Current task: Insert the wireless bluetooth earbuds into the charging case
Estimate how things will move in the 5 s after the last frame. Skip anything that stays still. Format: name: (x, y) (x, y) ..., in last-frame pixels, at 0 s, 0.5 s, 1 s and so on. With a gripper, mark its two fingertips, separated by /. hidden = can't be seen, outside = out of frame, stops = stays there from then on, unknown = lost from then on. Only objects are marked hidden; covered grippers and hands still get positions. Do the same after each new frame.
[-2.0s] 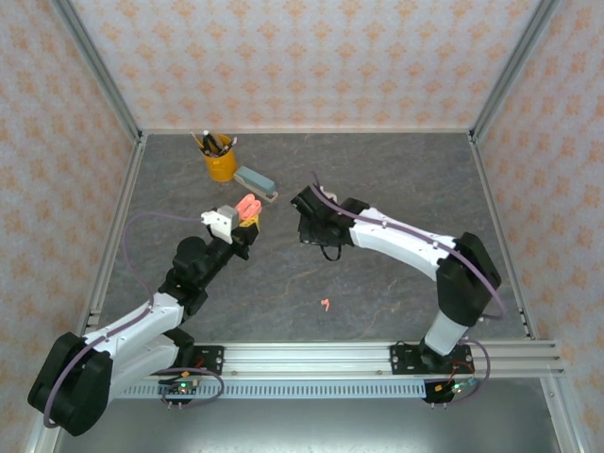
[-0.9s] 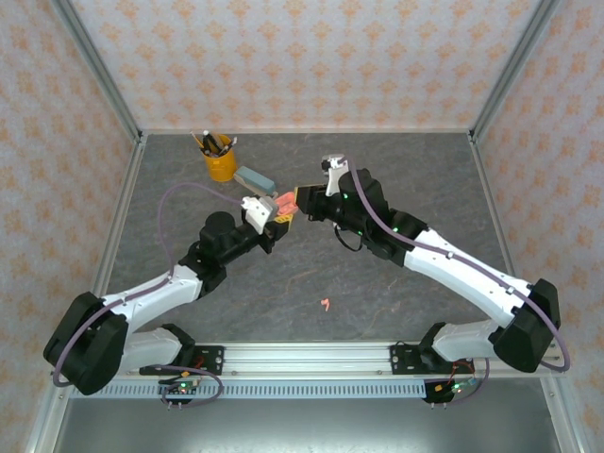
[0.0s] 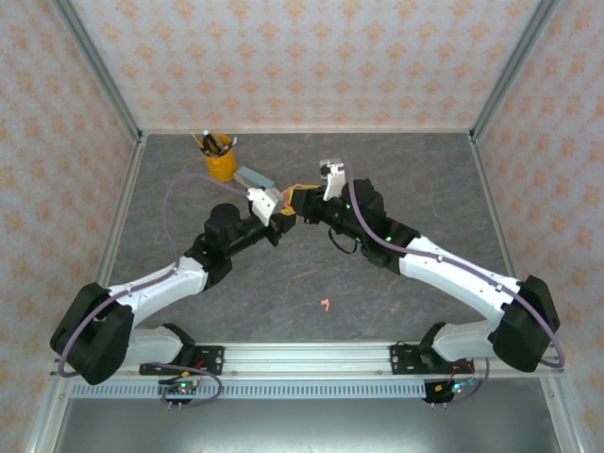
pink charging case: (292, 197) (294, 194) (295, 193) (296, 194) (297, 196) (298, 198) (300, 198) (299, 199) (290, 200) (277, 204) (271, 205)
pink earbud: hidden hidden hidden hidden hidden hidden hidden (295, 205) (288, 206) (276, 211) (270, 211)
robot's left gripper: (294, 202)/(299, 207) (296, 201)/(300, 206) (297, 202)/(302, 206) (296, 201)/(301, 206) (298, 204)/(302, 208) (300, 206)/(304, 211) (301, 207)/(305, 211) (301, 203)/(305, 208) (292, 206)/(297, 211) (277, 211)/(282, 215) (271, 211)/(277, 215)
robot's right gripper: (291, 190)/(296, 189) (290, 193)/(295, 192) (292, 194)/(297, 193) (290, 192)/(296, 191) (292, 197)/(298, 196) (293, 198)/(301, 197) (293, 198)/(304, 197) (306, 193)/(323, 194) (332, 219)/(353, 224) (333, 281)/(354, 281) (321, 296)/(340, 294)

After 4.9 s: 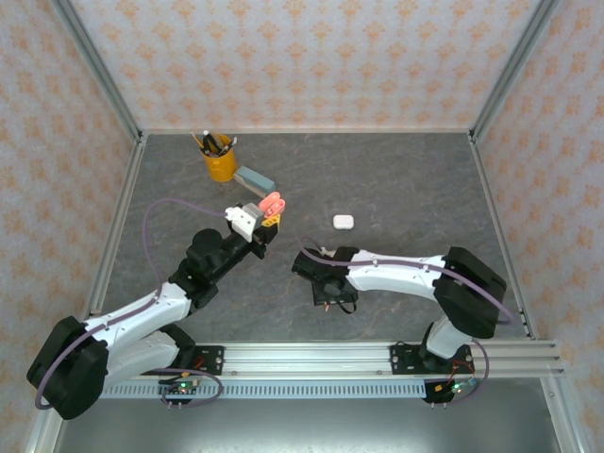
robot's right gripper: (324, 296)/(343, 294) (320, 300)/(336, 298) (320, 301)/(334, 299) (320, 300)/(332, 299) (321, 300)/(330, 299) (322, 300)/(331, 299) (323, 301)/(334, 300) (321, 301)/(334, 301) (322, 299)/(333, 300) (323, 299)/(332, 300) (328, 295)/(336, 296)

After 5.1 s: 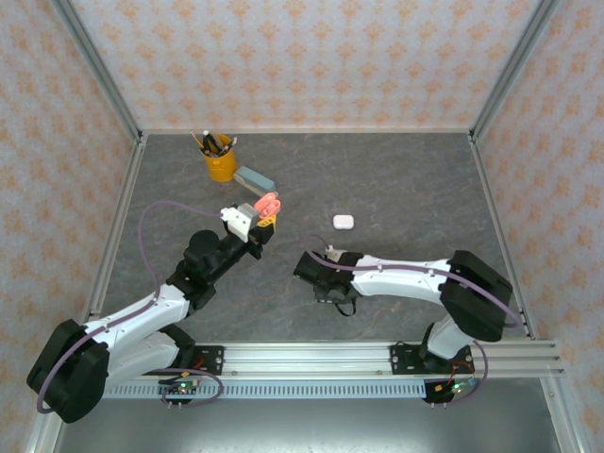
pink charging case: (268, 206) (270, 206) (277, 207) (284, 207) (286, 208) (287, 208) (289, 208) stops
pink earbud: (267, 211) (269, 212) (275, 213) (281, 213) (283, 213) (284, 213) (285, 213) stops
robot's left gripper: (268, 211)/(274, 215) (270, 212)/(276, 216) (276, 213)/(281, 217) (284, 213)/(288, 218) (290, 216)/(294, 220) stops
robot's right gripper: (328, 291)/(336, 291) (330, 259)/(338, 259) (327, 218)/(336, 218) (314, 196)/(322, 195) (300, 195)/(308, 192) (293, 198)/(301, 194) (293, 196)/(300, 192) (297, 197)/(305, 193) (298, 197)/(305, 193) (298, 198)/(305, 195) (298, 202)/(305, 198)

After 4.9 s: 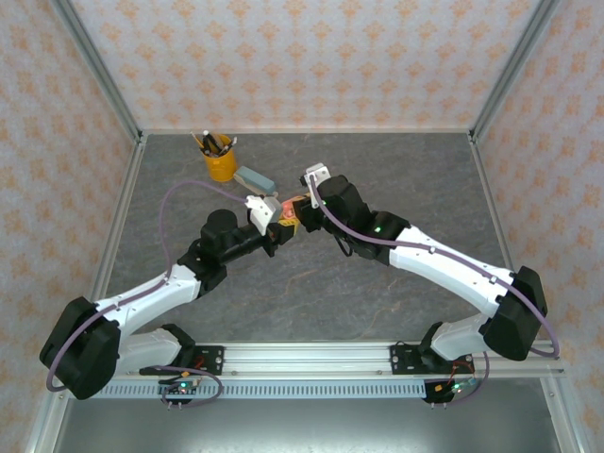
robot's right gripper: (298, 201)/(305, 198) (298, 202)/(305, 198) (299, 203)/(307, 199) (299, 202)/(311, 197) (299, 200)/(314, 194) (300, 194)/(315, 189) (303, 189)/(320, 185) (330, 177)/(340, 178) (324, 190)/(330, 191) (318, 193)/(323, 193) (316, 198)/(321, 198)

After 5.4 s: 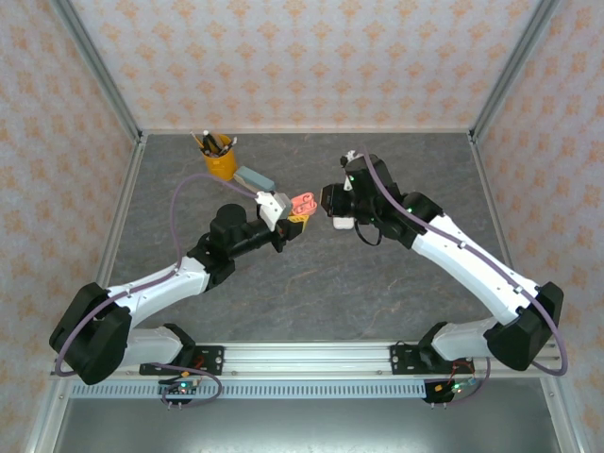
pink charging case: (303, 205) (304, 206) (305, 207) (306, 207) (307, 207) (308, 210) (311, 220) (317, 234) (316, 239) stops
robot's left gripper: (303, 211)/(307, 216) (304, 211)/(308, 217) (305, 213)/(309, 218) (306, 212)/(310, 217) (306, 212)/(310, 217) (307, 212)/(311, 217) (310, 214)/(314, 219) (317, 235)/(321, 237) (314, 240)/(322, 242) (261, 208)/(290, 211) (188, 215)/(225, 216)
robot's right gripper: (325, 195)/(330, 195) (312, 186)/(317, 186) (311, 194)/(316, 194) (317, 201)/(322, 201) (311, 175)/(317, 175) (300, 187)/(305, 187) (333, 197)/(340, 197) (365, 216)/(372, 219) (366, 210)/(385, 218) (382, 201)/(417, 216) (431, 214)/(465, 232)

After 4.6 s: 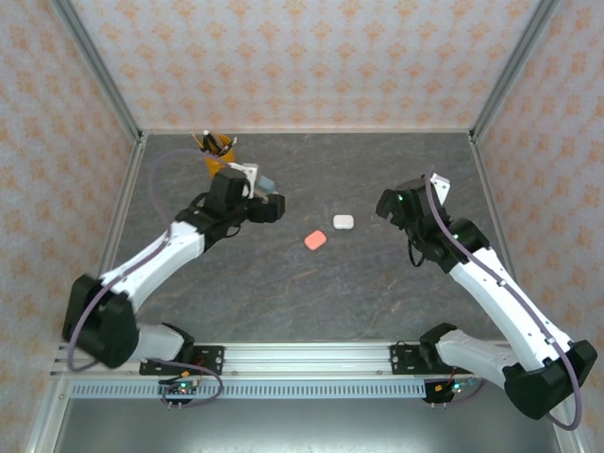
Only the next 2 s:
robot's left gripper: (249, 198)/(280, 202) (177, 219)/(214, 218) (174, 219)/(208, 215) (186, 210)/(219, 209) (186, 210)/(219, 209)
robot's right gripper: (391, 200)/(426, 215) (440, 214)/(472, 235) (425, 213)/(456, 227) (417, 207)/(448, 218) (414, 206)/(445, 216)

